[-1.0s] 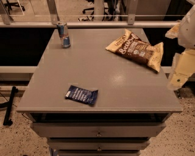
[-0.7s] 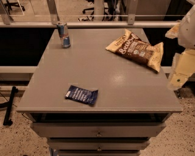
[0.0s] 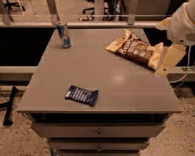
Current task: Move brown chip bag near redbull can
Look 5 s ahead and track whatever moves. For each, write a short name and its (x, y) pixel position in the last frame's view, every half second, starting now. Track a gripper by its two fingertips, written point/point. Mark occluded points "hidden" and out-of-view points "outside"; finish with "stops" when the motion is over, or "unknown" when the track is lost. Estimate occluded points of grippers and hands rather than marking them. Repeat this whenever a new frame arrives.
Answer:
brown chip bag: (137, 50) (137, 50) (137, 50) (137, 50) (136, 50) (135, 48) (133, 44) (133, 36) (130, 32) (119, 22) (105, 20)
robot gripper with yellow fingers: (158, 76)/(157, 27) (148, 63)/(152, 22) (142, 56)/(151, 28) (138, 56)/(146, 35) (137, 54)/(143, 41) (136, 49)/(140, 42) (136, 41)/(138, 38) (137, 33)/(139, 30) (134, 29)/(136, 26) (122, 19)/(123, 16) (108, 16)/(110, 13)

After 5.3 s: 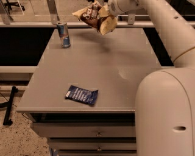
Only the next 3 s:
brown chip bag: (97, 18) (87, 22) (81, 26) (78, 29) (77, 32) (77, 35) (77, 35)
robot gripper with yellow fingers: (99, 14)/(101, 11) (89, 18)/(91, 15) (83, 21)/(85, 18) (80, 24)/(81, 21) (79, 25)/(81, 23) (75, 28)/(79, 20) (77, 29)/(82, 20)

